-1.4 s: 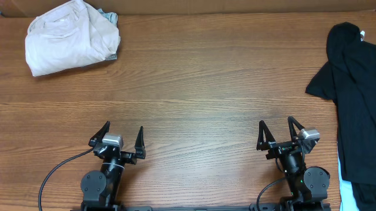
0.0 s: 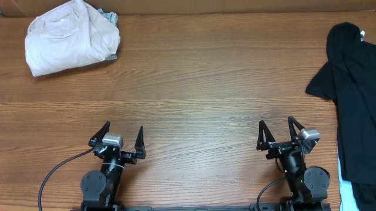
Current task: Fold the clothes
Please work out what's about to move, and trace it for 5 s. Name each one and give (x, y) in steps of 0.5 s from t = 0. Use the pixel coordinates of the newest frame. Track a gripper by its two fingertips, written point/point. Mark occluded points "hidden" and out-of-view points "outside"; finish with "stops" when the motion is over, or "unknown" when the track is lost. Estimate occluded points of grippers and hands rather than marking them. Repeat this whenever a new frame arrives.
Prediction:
robot's left gripper: (110, 122)/(141, 127) (110, 122)/(141, 127) (110, 122)/(141, 127) (111, 123)/(141, 126) (110, 106)/(142, 114) (115, 38)/(148, 44) (132, 44)/(158, 43) (138, 57)/(162, 55) (140, 59)/(162, 57) (143, 60)/(167, 58) (145, 58)/(170, 58)
robot's right gripper: (262, 121)/(289, 117) (262, 121)/(289, 118) (262, 121)/(289, 118) (260, 121)/(287, 116) (263, 118)/(291, 112) (270, 71)/(302, 73) (284, 40)/(315, 48) (309, 66)/(331, 77) (309, 79)/(329, 88) (353, 81)/(370, 101) outside

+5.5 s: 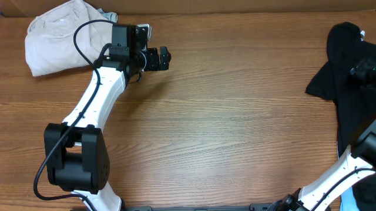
black t-shirt: (361, 102) (361, 102) (361, 101) (326, 91) (226, 124) (222, 123) (219, 121) (216, 119) (220, 107) (220, 95) (221, 94)
robot's left gripper: (144, 57)/(169, 56) (144, 54)/(169, 54) (144, 46)/(168, 46) (108, 32)/(136, 28) (63, 41)/(92, 34) (129, 29)/(156, 37) (179, 53)/(201, 65) (173, 53)/(196, 66) (154, 48)/(178, 59) (127, 48)/(152, 56) (116, 50)/(146, 49)
robot's right gripper: (355, 72)/(370, 84) (367, 88)/(367, 89) outside (276, 41)/(276, 41) (158, 93)/(179, 88) (255, 41)/(280, 51) (261, 84)/(278, 92) (269, 94)/(270, 94) (272, 36)/(273, 36) outside/(274, 1) (268, 21)/(298, 31)

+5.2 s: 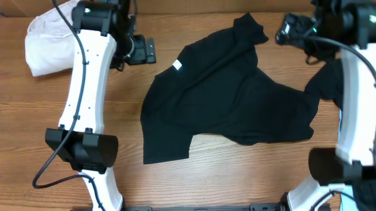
black t-shirt: (221, 95) (221, 95) (221, 95) (221, 95) (223, 92) (231, 81) (227, 81) (223, 80) (214, 79) (211, 84) (208, 90)
robot's left gripper: (124, 66)/(154, 62) (118, 96)/(150, 91) (131, 144)/(156, 139) (145, 159)/(168, 157) (154, 156)/(154, 156) (157, 64)/(157, 64) (149, 51)/(149, 51) (142, 49)/(142, 49) (128, 35)/(128, 35) (127, 45)/(128, 45) (144, 53)/(144, 53)
robot's right gripper: (280, 40)/(312, 52) (279, 89)/(310, 102) (270, 123)/(296, 136) (268, 124)/(293, 137) (269, 122)/(292, 135) (267, 128)/(288, 140) (254, 140)/(270, 150) (264, 145)/(264, 145) (276, 135)/(276, 135) (287, 133)/(287, 133) (262, 106)/(266, 108)

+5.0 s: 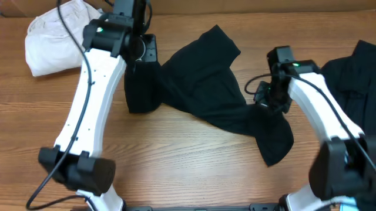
robot's right gripper: (262, 106)/(266, 108) (251, 116)/(268, 122) (247, 130)/(263, 136) (246, 123)/(259, 128) (248, 125)/(259, 129) (249, 121)/(258, 125) (253, 121)/(260, 124) (254, 123)/(261, 125) (256, 122)/(260, 123) (255, 123)/(261, 125) (252, 122)/(260, 125)

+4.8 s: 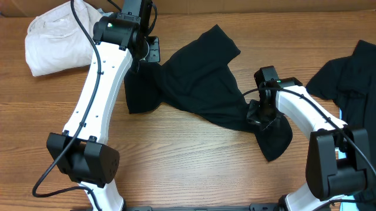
black t-shirt: (207, 89) (208, 87) (208, 84) (214, 79) (196, 107) (170, 144) (195, 105) (205, 89) (206, 94) (204, 98) (203, 98)
robot's left gripper: (146, 56)/(146, 56) (146, 56)/(146, 56) (145, 55)/(145, 55) (127, 7)/(127, 7) (15, 28)/(15, 28) (10, 54)/(10, 54) (100, 1)/(100, 1) (139, 16)/(139, 16) (143, 42)/(143, 42) (144, 69)/(144, 69) (131, 76)/(159, 77)
robot's right gripper: (254, 123)/(262, 125) (252, 124)/(259, 126) (255, 125)/(255, 125) (277, 68)/(277, 68) outside outside (311, 44)/(311, 44) (298, 34)/(298, 34) (303, 54)/(303, 54) (294, 77)/(294, 77) (282, 83)/(297, 90)

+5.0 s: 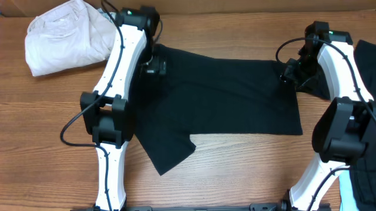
black t-shirt: (203, 98) (203, 98) (203, 98) (203, 98) (203, 99) (202, 100) (207, 90) (207, 90) (207, 92) (204, 89) (200, 84)
robot's left gripper: (131, 76)/(159, 77) (128, 54)/(165, 54) (135, 121)/(167, 118) (145, 164)/(165, 159) (159, 166)/(164, 165) (157, 162)/(158, 162) (137, 112)/(137, 112) (136, 109)/(136, 109) (125, 106)/(126, 106) (122, 106)/(122, 106) (124, 82)/(124, 82)
robot's right gripper: (282, 83)/(297, 90) (304, 78)/(330, 91) (288, 106)/(315, 122) (285, 110)/(311, 126) (285, 108)/(311, 125) (286, 107)/(310, 122) (276, 118)/(295, 132) (275, 133)/(287, 144) (285, 142)/(285, 142) (292, 132)/(292, 132) (295, 94)/(295, 94)

